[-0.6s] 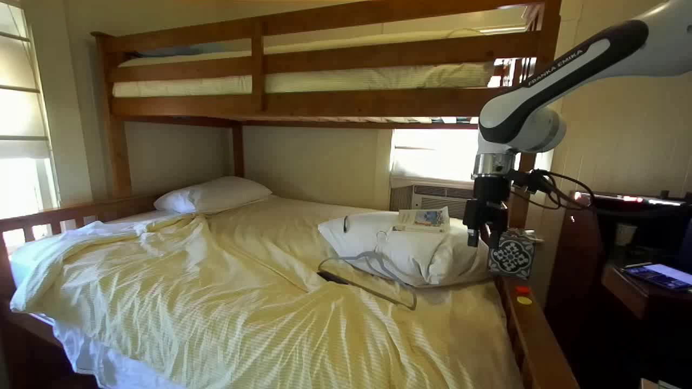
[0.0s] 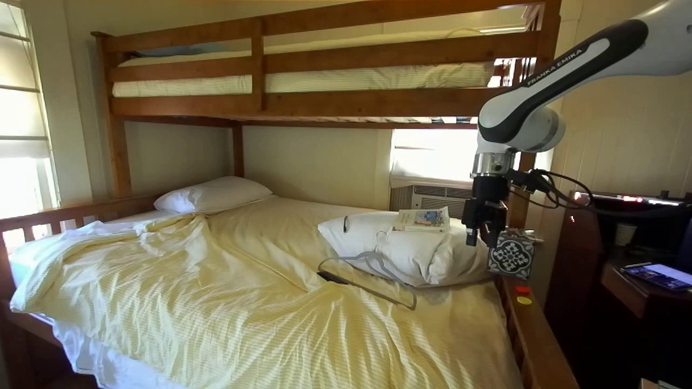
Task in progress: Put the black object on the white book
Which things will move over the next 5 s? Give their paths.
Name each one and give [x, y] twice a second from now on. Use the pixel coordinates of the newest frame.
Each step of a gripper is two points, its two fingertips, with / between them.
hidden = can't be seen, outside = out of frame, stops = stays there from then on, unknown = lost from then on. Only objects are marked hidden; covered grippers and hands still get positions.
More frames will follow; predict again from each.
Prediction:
gripper: [493, 248]/[473, 246] [463, 226]/[448, 231] [437, 217]/[426, 224] [433, 218]/[422, 225] [433, 218]/[422, 225] [433, 217]/[422, 225] [433, 217]/[422, 225] [432, 217]/[420, 224] [408, 206]/[394, 214] [371, 222]/[355, 229] [367, 224]/[349, 230]

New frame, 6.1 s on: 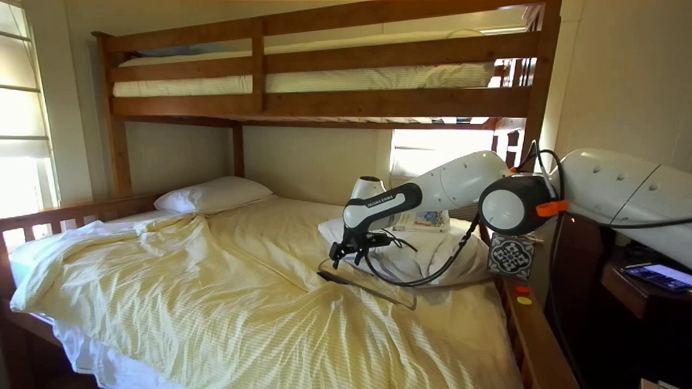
black remote-like object: [333, 278] [333, 278] [333, 278] [333, 278] [333, 278] [332, 276] [332, 250] [346, 226] [373, 214] [392, 208] [404, 212]
gripper: [357, 264]/[337, 267] [358, 273]/[338, 277] [356, 276]/[336, 281] [353, 278]/[334, 284] [351, 282]/[334, 289] [348, 285]/[336, 289] [342, 256]/[330, 261] [362, 227]/[349, 232] [385, 218]/[372, 221] [401, 211]/[387, 210] [411, 217]/[398, 214]

